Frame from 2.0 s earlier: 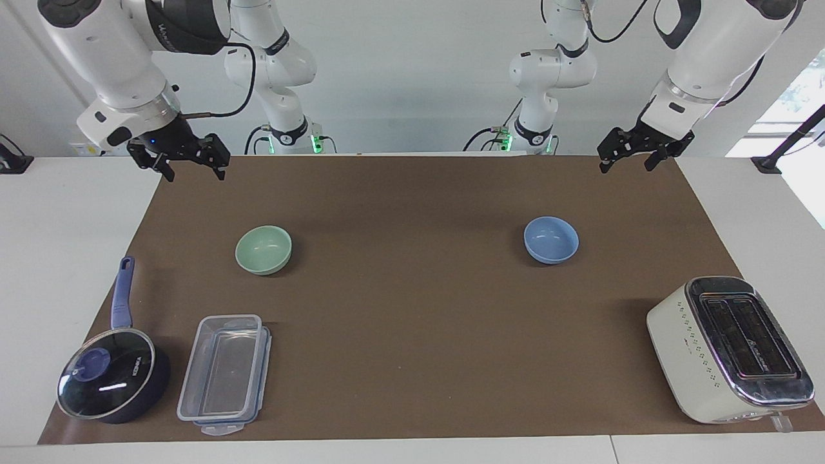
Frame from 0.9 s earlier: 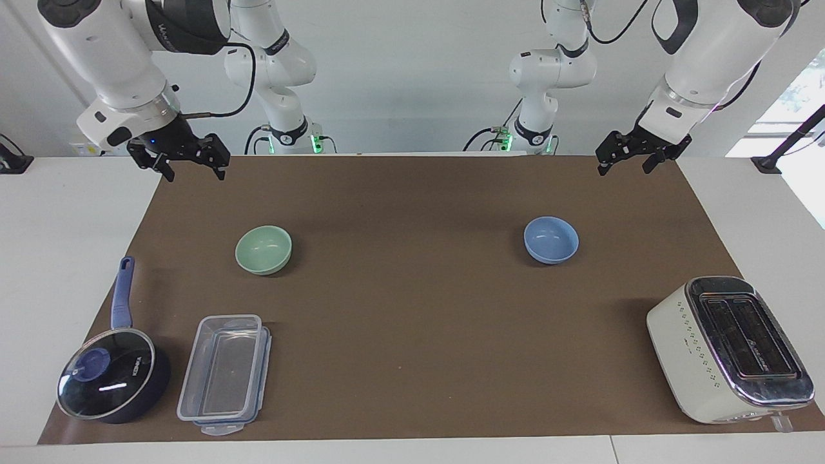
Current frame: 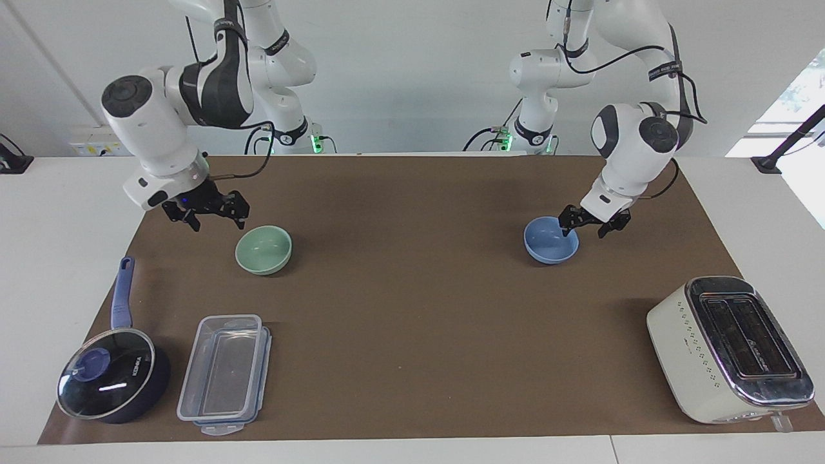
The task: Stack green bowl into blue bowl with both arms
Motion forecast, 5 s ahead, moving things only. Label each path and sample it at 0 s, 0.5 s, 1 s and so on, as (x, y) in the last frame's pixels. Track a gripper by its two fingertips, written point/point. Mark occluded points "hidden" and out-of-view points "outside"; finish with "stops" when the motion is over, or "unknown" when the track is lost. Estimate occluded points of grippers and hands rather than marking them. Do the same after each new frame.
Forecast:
green bowl: (263, 250) (263, 250) (263, 250) (265, 251) (257, 235) (267, 235) (273, 235) (310, 235) (389, 234) (406, 231) (413, 227)
blue bowl: (550, 240) (550, 240) (550, 240) (523, 235) (421, 228) (417, 234) stops
robot's left gripper: (567, 232)/(601, 233) (561, 239)/(589, 240) (569, 242)/(574, 242) (547, 238)/(548, 238) (447, 232)/(448, 232) (440, 237)/(441, 237) (429, 239)/(443, 240) (476, 212)/(514, 213) (584, 189)/(624, 189) (597, 163)/(641, 162) (595, 167)/(638, 166)
robot's right gripper: (200, 228)/(241, 226) (216, 260)/(252, 255) (233, 264)/(250, 261) (239, 259)/(241, 259) (229, 244)/(231, 243) (240, 246)/(242, 245) (242, 246)/(244, 245) (280, 243)/(282, 242) (366, 246)/(368, 245) (380, 239)/(382, 239) (392, 233)/(394, 233)

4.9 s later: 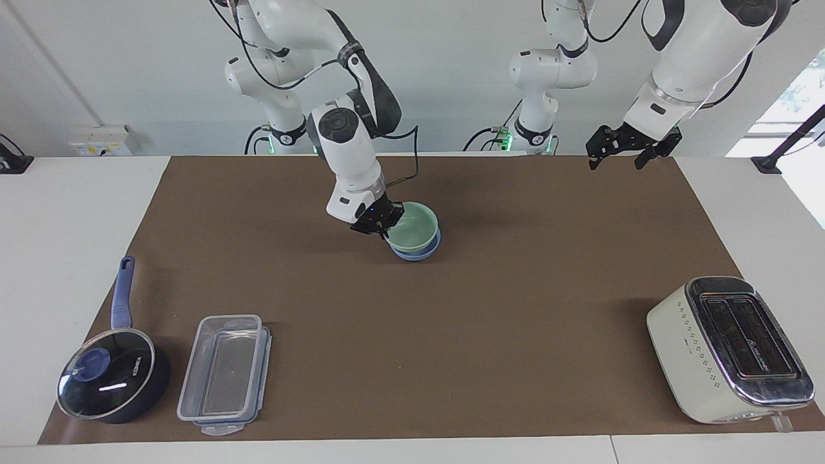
robot's right gripper: (387, 236)/(389, 235) (392, 234)/(394, 234) (391, 236)/(393, 236) (391, 238)/(393, 238) (390, 239)/(391, 238) (389, 239)/(390, 238) (380, 242)/(396, 238) (314, 244)/(354, 238) (206, 190)/(252, 189) (192, 179)/(239, 177) (188, 175)/(234, 174)

